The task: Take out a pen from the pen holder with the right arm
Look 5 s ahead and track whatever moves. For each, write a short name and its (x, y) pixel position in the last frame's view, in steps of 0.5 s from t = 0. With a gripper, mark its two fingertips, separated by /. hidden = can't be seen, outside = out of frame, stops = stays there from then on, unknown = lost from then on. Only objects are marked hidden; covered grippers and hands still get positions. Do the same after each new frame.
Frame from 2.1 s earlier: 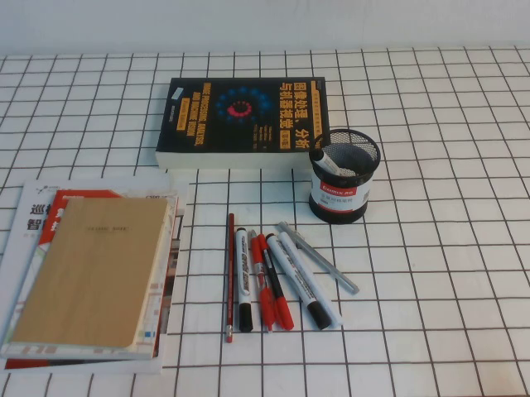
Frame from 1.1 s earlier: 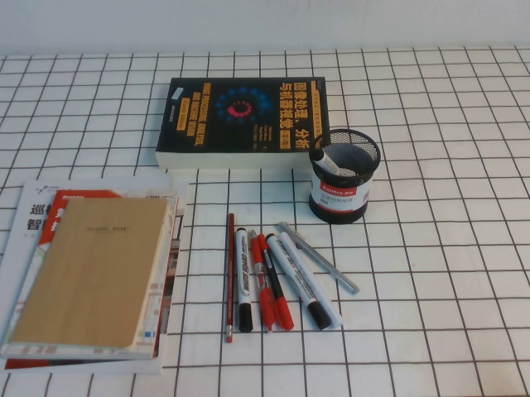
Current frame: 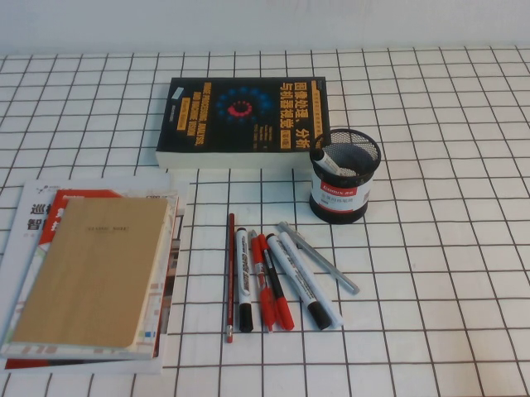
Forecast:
white marker with black cap: (335, 176) (335, 176) (335, 176) (335, 176) (335, 176) (335, 176) (335, 176) (335, 176) (332, 175) (335, 148) (338, 159)
black robot gripper: outside outside outside (380, 165)/(410, 150) (353, 165)/(383, 149) (319, 166)/(350, 147) (297, 163)/(328, 144) (298, 156)/(325, 142) (303, 149)/(324, 139) (314, 112)/(333, 103) (326, 107)/(341, 95)

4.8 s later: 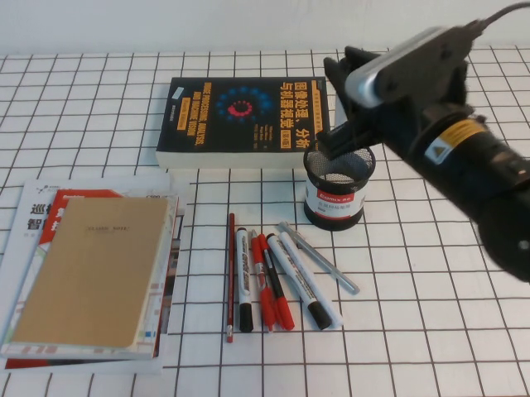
white marker with black cap: (342, 109) (333, 233) (361, 291) (355, 301) (332, 270) (320, 262) stops
black robot gripper: (326, 61)/(347, 50) (325, 176)/(331, 162) (338, 240)/(351, 231) (325, 259)/(341, 252) (303, 235)/(319, 228) (289, 226)/(307, 218) (295, 206)/(316, 198) (301, 187)/(326, 177) (355, 217)/(378, 207) (441, 280)/(460, 271) (509, 331)/(525, 323)

